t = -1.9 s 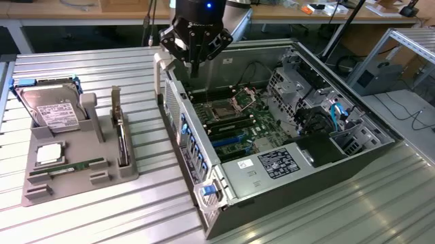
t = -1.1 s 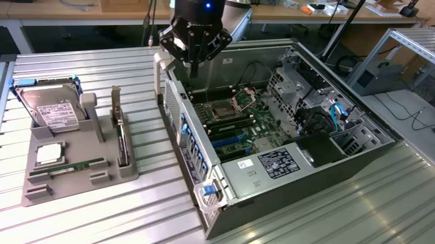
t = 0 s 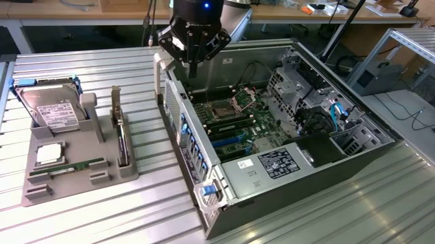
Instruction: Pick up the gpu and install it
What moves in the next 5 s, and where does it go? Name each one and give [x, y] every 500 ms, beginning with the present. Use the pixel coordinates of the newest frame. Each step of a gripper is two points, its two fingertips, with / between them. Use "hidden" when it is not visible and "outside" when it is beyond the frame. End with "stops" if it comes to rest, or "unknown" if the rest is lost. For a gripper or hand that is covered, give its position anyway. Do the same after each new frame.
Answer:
gripper: [191, 75]/[191, 75] [190, 75]/[189, 75] [189, 75]/[188, 75] [188, 75]/[187, 75] [187, 75]/[186, 75] [186, 75]/[185, 75] [185, 76]/[184, 76] stops

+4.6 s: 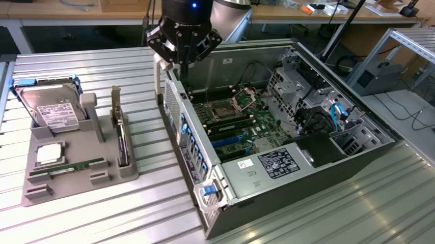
gripper: [182, 76]/[182, 76] [182, 76]/[181, 76] [181, 76]/[180, 76] [179, 76]/[179, 76] [178, 76]/[178, 76] [177, 76]/[177, 76] [176, 76]/[176, 77] [175, 77]/[175, 77] stops

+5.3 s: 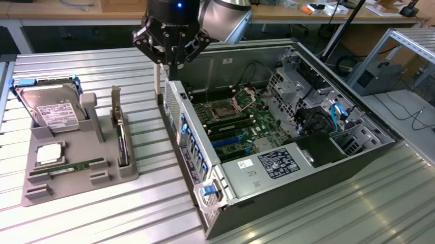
gripper: [172, 77]/[172, 77] [171, 77]/[171, 77] [171, 77]/[170, 77] [170, 77]/[170, 77] [170, 77]/[169, 77] [169, 77]/[168, 77] [168, 77]/[168, 77] [167, 77]/[167, 78] [166, 78]/[165, 78] [164, 78]/[163, 78] [161, 78]/[160, 78]

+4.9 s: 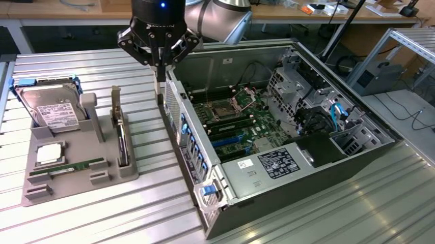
gripper: [161, 78]/[161, 78] [159, 78]/[158, 79] [157, 79]/[157, 79] [156, 79]/[156, 79] [155, 79]/[155, 79] [153, 79]/[153, 79] [152, 79]/[152, 79] [152, 79]/[151, 79] [149, 80]/[149, 80] [147, 80]/[147, 80] [145, 80]/[145, 80]

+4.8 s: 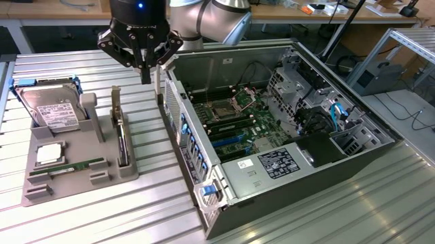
gripper: [146, 80]/[146, 80] [144, 81]/[144, 81] [143, 81]/[142, 81] [141, 81]/[140, 81] [138, 81]/[138, 81] [136, 82]/[135, 82] [132, 82]/[132, 82] [129, 83]/[129, 83] [125, 83]/[125, 83] stops

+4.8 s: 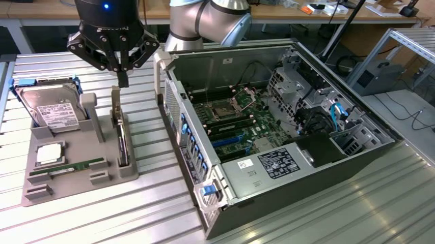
gripper: [124, 83]/[124, 83] [124, 83]/[124, 83] [126, 83]/[122, 84] [131, 83]/[116, 84] [132, 83]/[116, 84] [132, 84]/[116, 85] [132, 84]/[116, 86] stops

